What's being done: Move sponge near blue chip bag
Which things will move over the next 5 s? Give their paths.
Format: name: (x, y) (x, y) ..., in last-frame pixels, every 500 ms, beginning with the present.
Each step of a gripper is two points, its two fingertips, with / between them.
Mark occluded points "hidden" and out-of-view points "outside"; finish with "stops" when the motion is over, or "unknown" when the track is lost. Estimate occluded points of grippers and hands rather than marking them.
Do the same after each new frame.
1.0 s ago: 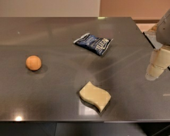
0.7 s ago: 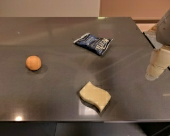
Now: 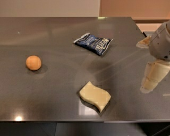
yellow sponge: (95, 97) (95, 97) (95, 97) (95, 97) (95, 97) (95, 97) (95, 97) (94, 94) (95, 91) (95, 80) (99, 63)
robot gripper: (137, 45)/(144, 92) (125, 65)/(137, 113) (116, 71)/(129, 121) (109, 73)/(120, 124) (103, 73)/(112, 124) (99, 75)/(106, 122) (97, 80)/(102, 115) (97, 85)/(100, 106) (98, 85)/(100, 99) (99, 74)/(100, 86) (103, 59)/(103, 69)

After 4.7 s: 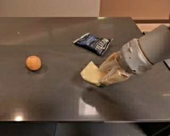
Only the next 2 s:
yellow sponge: (95, 75) (100, 58) (105, 47) (109, 41) (110, 40)
robot gripper: (99, 70)/(101, 82) (104, 53)/(105, 63) (109, 42)/(109, 51) (112, 37)/(112, 45) (113, 36)/(113, 43)

